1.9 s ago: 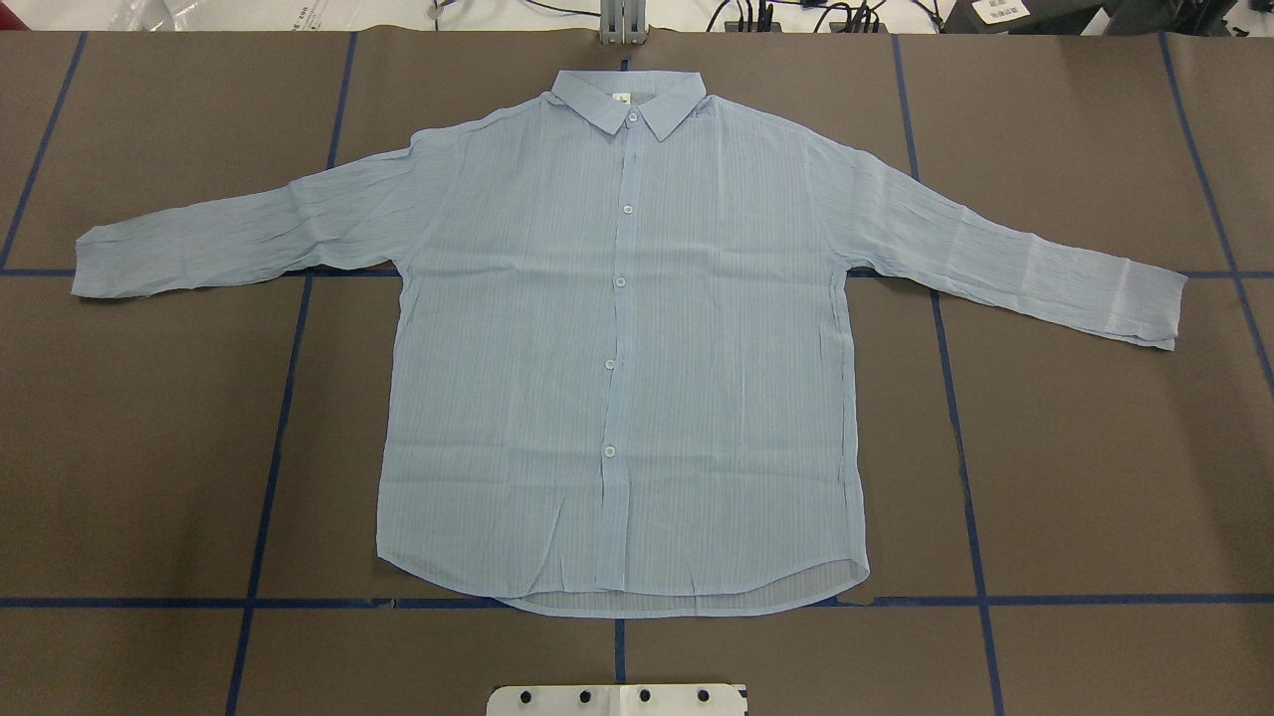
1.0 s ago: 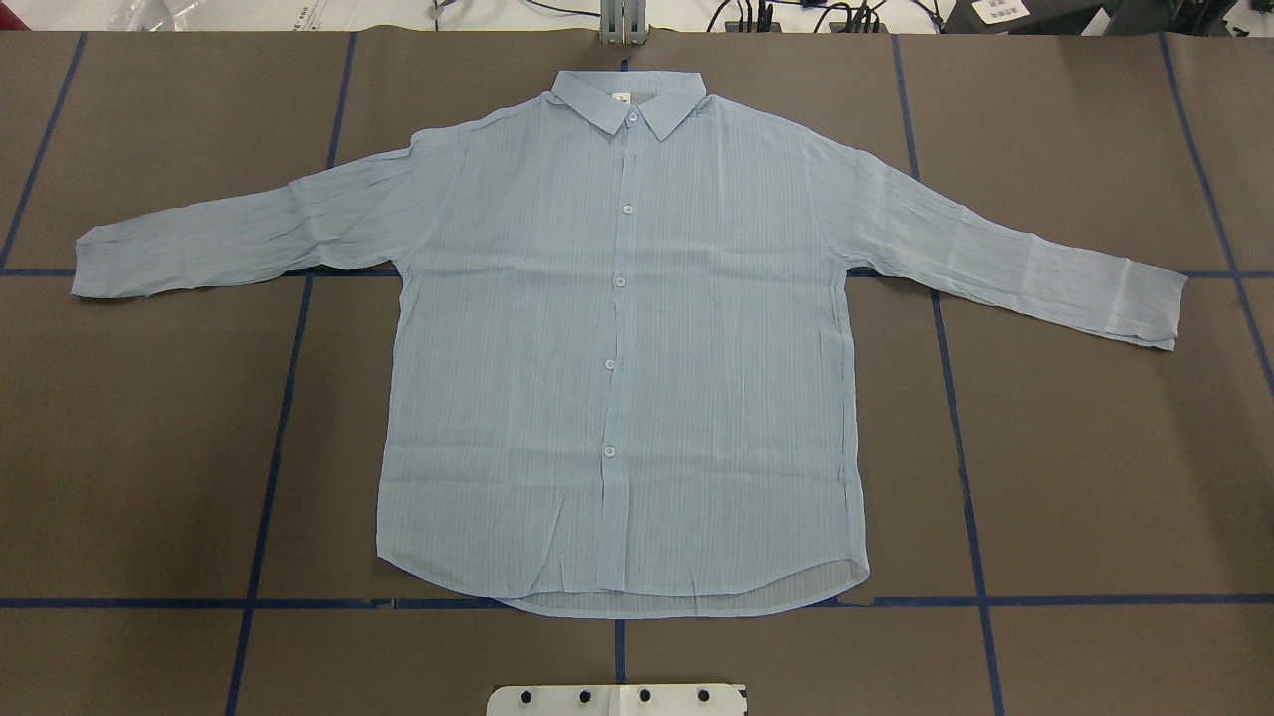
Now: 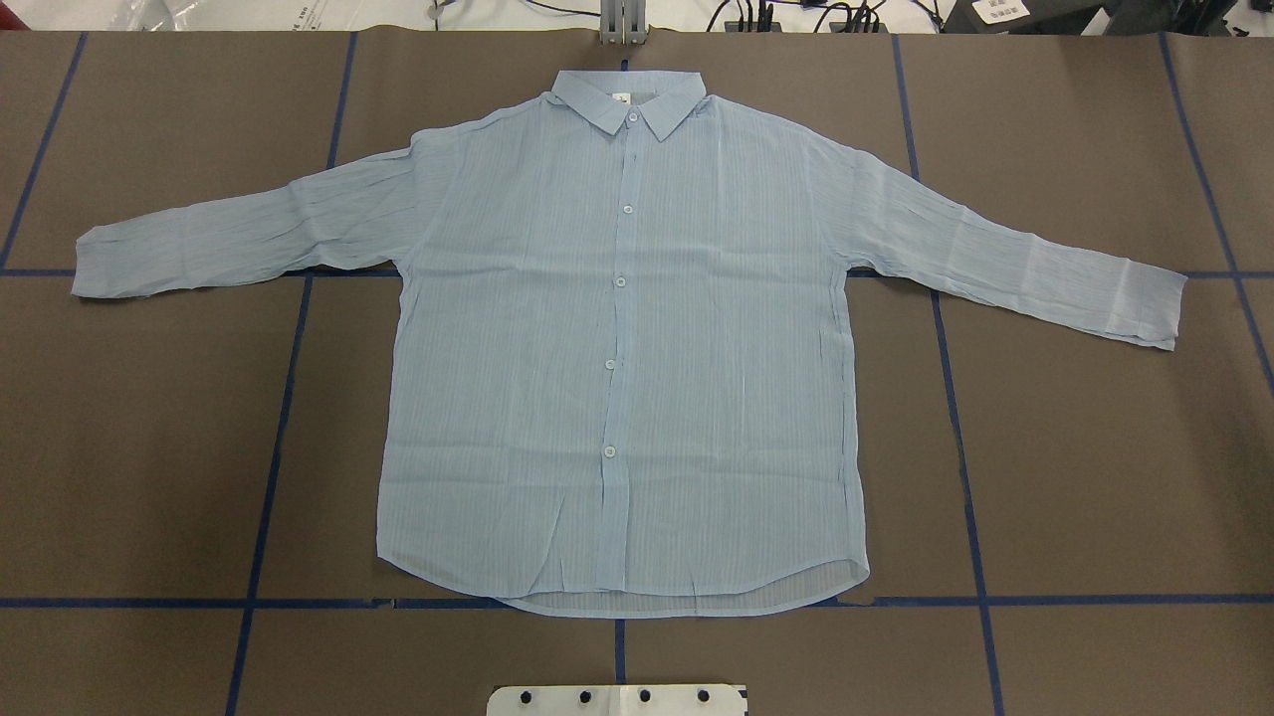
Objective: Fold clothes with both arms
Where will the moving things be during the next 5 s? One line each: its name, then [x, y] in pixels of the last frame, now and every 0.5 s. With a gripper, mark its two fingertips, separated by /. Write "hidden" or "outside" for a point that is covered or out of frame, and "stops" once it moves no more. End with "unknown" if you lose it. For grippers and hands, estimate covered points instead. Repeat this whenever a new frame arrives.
robot's right gripper: outside [1215, 289]/outside [1167, 313]/[1227, 305] [1140, 326]/[1197, 316] [1138, 329]/[1188, 320] [1148, 335]/[1196, 326] [1152, 334]/[1191, 327] [1160, 329]/[1175, 326] [1164, 323]/[1181, 321] stops

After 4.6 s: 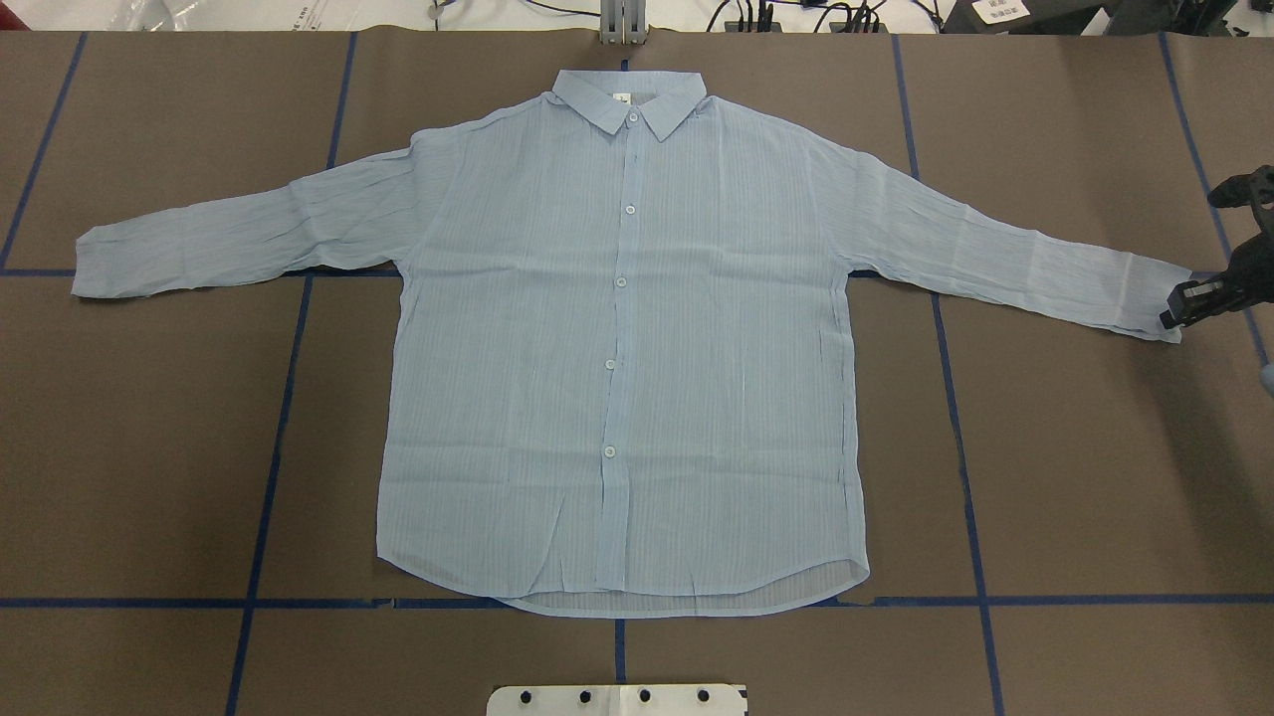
light blue button-up shirt: [625, 334] [625, 334] [622, 334] [609, 334] [589, 338] stops
robot's right gripper: [1166, 322]/[1182, 320] [1171, 312]/[1171, 312] [1141, 276]/[1141, 276] [1009, 202]/[1009, 202] [763, 141]/[763, 141] [630, 161]/[630, 161] [582, 192]/[583, 192] [544, 208]/[544, 207] [501, 229]/[536, 219] [488, 221]/[562, 208] [602, 182]/[681, 175]

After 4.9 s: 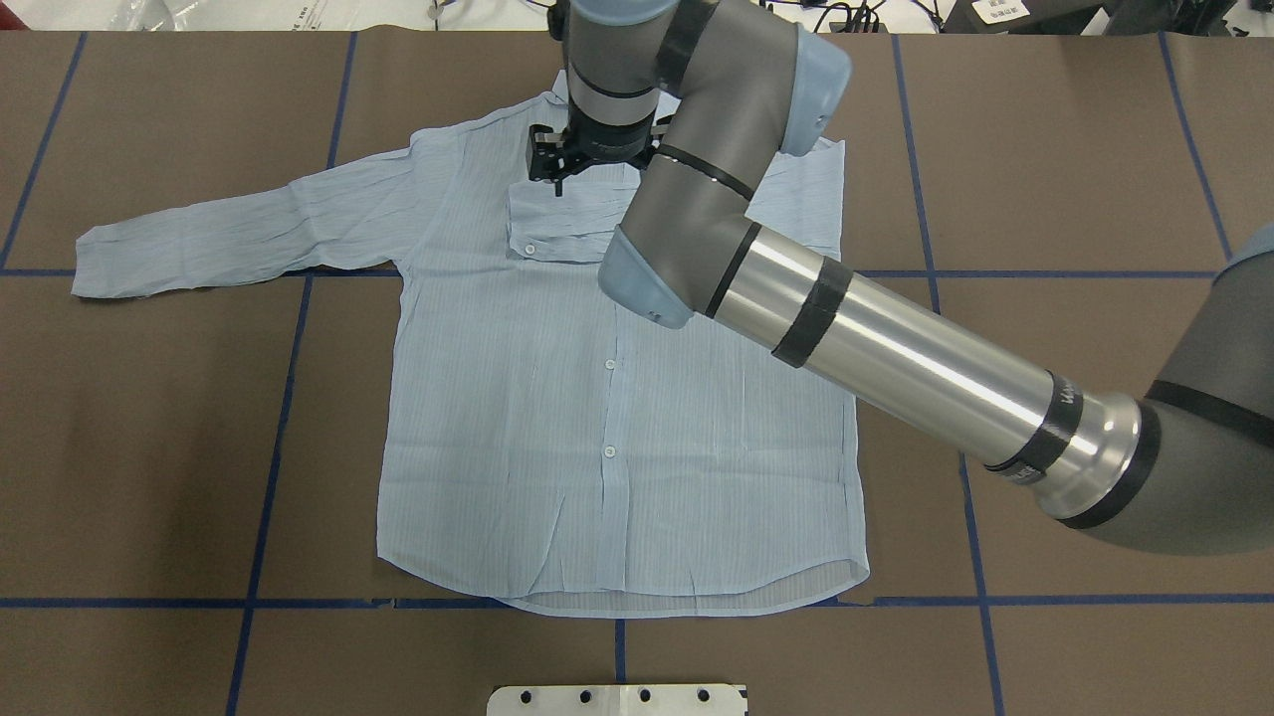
robot's left gripper: outside outside/[33, 274] [18, 315]/[79, 294] [37, 294]/[89, 277] [45, 289]/[93, 275] [49, 291]/[94, 277] [58, 294]/[98, 282] [72, 292]/[89, 286] [85, 288]/[85, 288] [119, 257]/[119, 257] [221, 150]/[221, 150]
robot's right gripper: [567, 190]/[646, 183] [739, 173]/[819, 158] [845, 180]/[925, 160] [862, 187]/[941, 166] [864, 189]/[944, 168] [865, 191]/[945, 170] [865, 191]/[945, 170] [866, 191]/[946, 170] [868, 192]/[947, 171] [886, 204]/[966, 183] [916, 218]/[997, 197]

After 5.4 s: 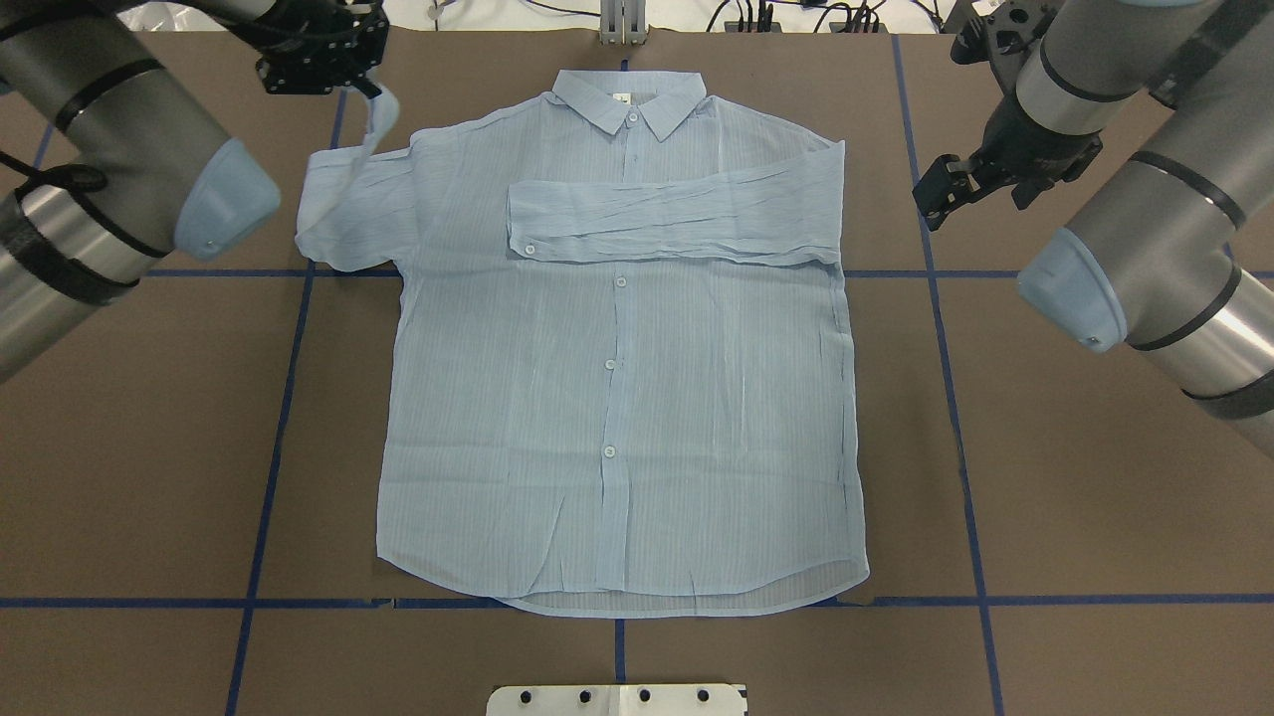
robot's left gripper: [373, 88]/[374, 87] [598, 95]/[598, 95] [650, 184]/[650, 184] [724, 266]/[725, 265] [765, 343]/[791, 328] [640, 350]/[702, 316] [516, 359]/[587, 335] [410, 384]/[488, 367] [403, 388]/[483, 372] stops
robot's right gripper: [932, 224]/[1013, 204] [940, 227]/[1021, 207] [941, 229]/[1022, 210] [941, 230]/[1022, 211] [937, 237]/[1017, 220] [922, 267]/[1001, 252] [863, 377]/[941, 369] [836, 513]/[915, 506] [836, 573]/[911, 567] [839, 582]/[897, 578] [851, 583]/[880, 580]

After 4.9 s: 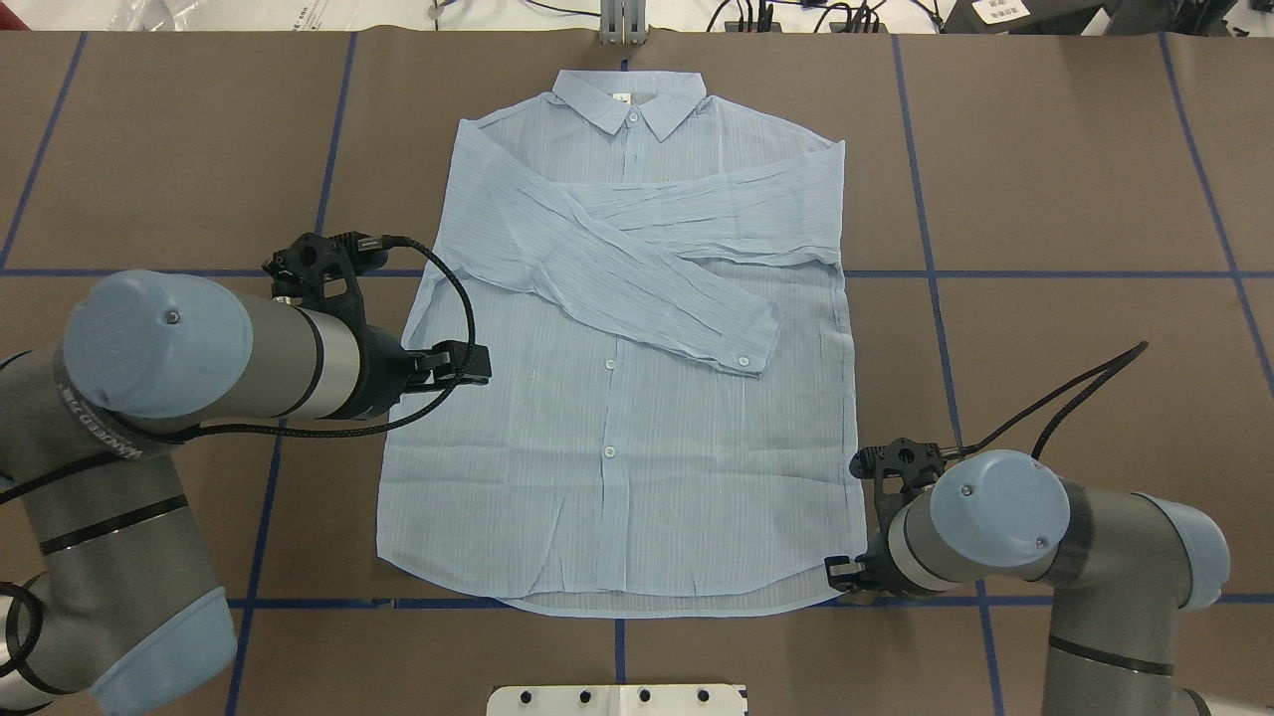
robot's left gripper: [402, 390]/[481, 373] [397, 392]/[477, 375] [391, 393]/[470, 377] [359, 465]/[434, 444] [353, 559]/[424, 536] [357, 570]/[421, 549] [369, 565]/[415, 551] [372, 553]/[400, 544] [389, 548]/[402, 544] [396, 532]/[397, 532] [376, 473]/[376, 472]
robot's right gripper: [846, 583]/[886, 580] [865, 582]/[865, 582] [860, 580]/[860, 580] [853, 577]/[853, 577] [848, 575]/[848, 575] [849, 572]/[849, 572] [851, 572]/[851, 572] [852, 572]/[852, 572] [854, 570]/[854, 570] [854, 558]/[854, 558] [872, 495]/[872, 495]

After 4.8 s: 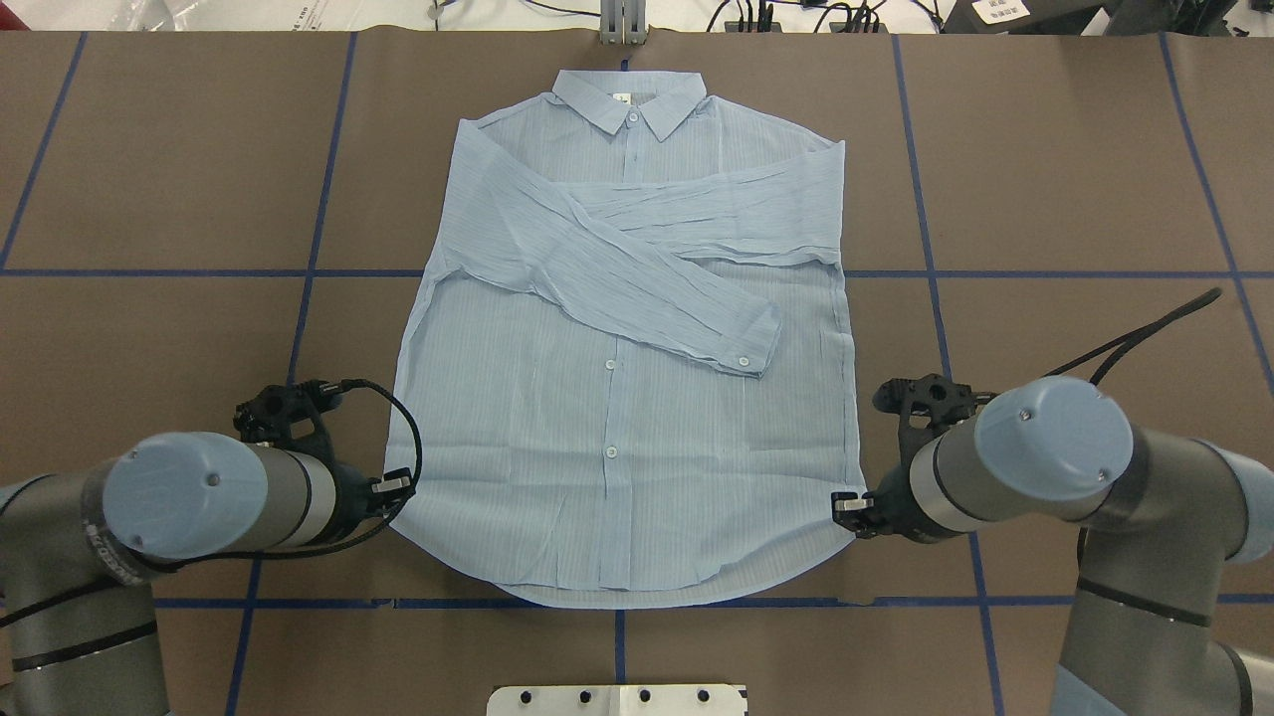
light blue button-up shirt: [629, 348] [630, 325] [631, 301] [631, 274] [633, 250] [635, 227] [635, 220] stops
robot's left gripper: [388, 505]/[389, 505] [369, 435]/[369, 435] [377, 409]/[377, 408] [380, 334]/[381, 334] [397, 218]/[398, 218] [422, 139]/[422, 139] [431, 128]/[431, 128] [440, 124]/[440, 123] [443, 121]/[444, 121] [442, 119]/[442, 119] [432, 117]/[435, 115]
robot's right gripper: [860, 531]/[860, 531] [865, 466]/[865, 466] [861, 445]/[861, 445] [870, 370]/[870, 370] [869, 255]/[869, 255] [866, 167]/[866, 167] [856, 136]/[856, 136] [861, 136]/[861, 136] [862, 138]/[862, 138] [858, 129]/[858, 129] [857, 124]/[857, 124]

